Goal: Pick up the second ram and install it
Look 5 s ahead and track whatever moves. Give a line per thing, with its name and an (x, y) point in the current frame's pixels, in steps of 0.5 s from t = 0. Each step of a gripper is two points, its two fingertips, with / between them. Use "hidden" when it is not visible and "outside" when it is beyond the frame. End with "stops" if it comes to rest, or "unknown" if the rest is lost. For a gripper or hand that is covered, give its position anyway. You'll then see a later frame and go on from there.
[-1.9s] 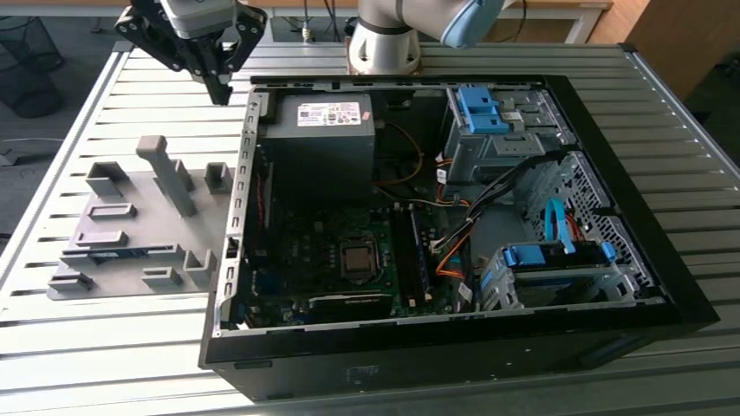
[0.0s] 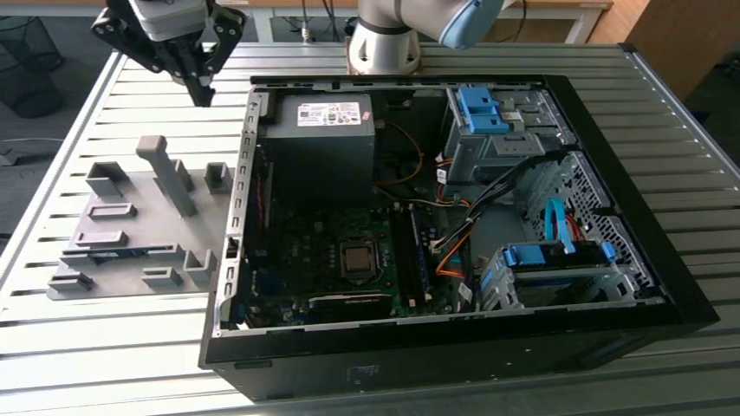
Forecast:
gripper: (208, 107)/(207, 107) (200, 110)/(199, 110) (188, 118)/(188, 118) (176, 122)/(175, 122) (163, 123)/(162, 123) (149, 123)/(148, 123) (147, 123)/(147, 123) (147, 123)/(146, 123) (140, 123)/(139, 123) (123, 123)/(122, 123) (95, 129)/(95, 129)

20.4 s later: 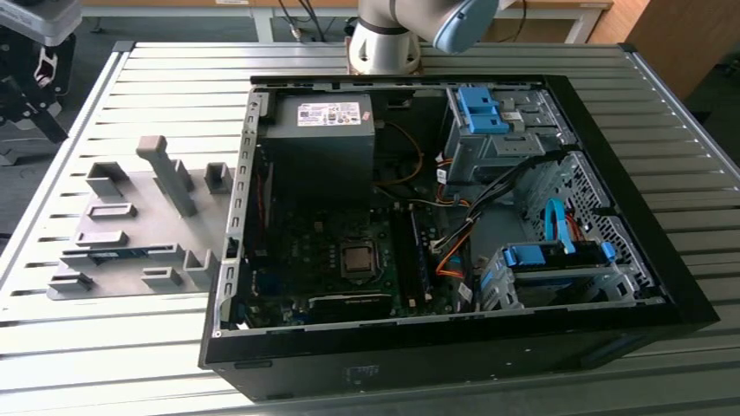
gripper: (63, 141)/(62, 142) (53, 145)/(53, 145) (54, 148)/(53, 148) (55, 151)/(54, 151) (56, 154)/(56, 154) (58, 157)/(58, 157) (57, 160)/(57, 161) (63, 159)/(54, 169) (64, 162)/(57, 172) (65, 165)/(58, 175) (65, 168)/(58, 178)

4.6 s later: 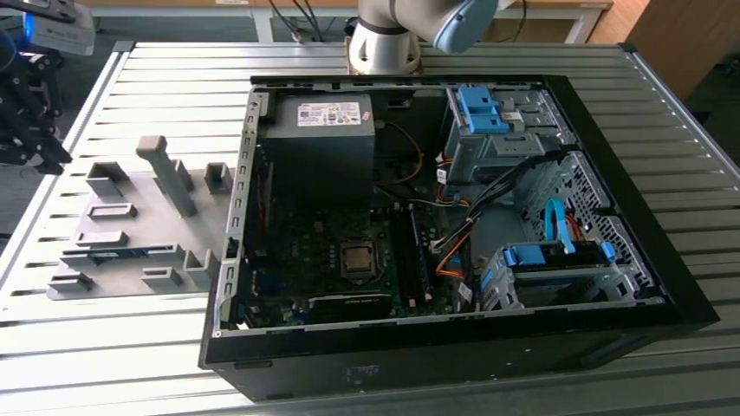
gripper: (65, 165)/(59, 175) (64, 167)/(58, 179) (66, 166)/(56, 182) (66, 169)/(58, 184) (69, 171)/(61, 187) (70, 175)/(62, 190) (69, 179)/(61, 194) (69, 181)/(61, 197) (69, 181)/(61, 197) (70, 182)/(62, 198) (72, 186)/(65, 202)

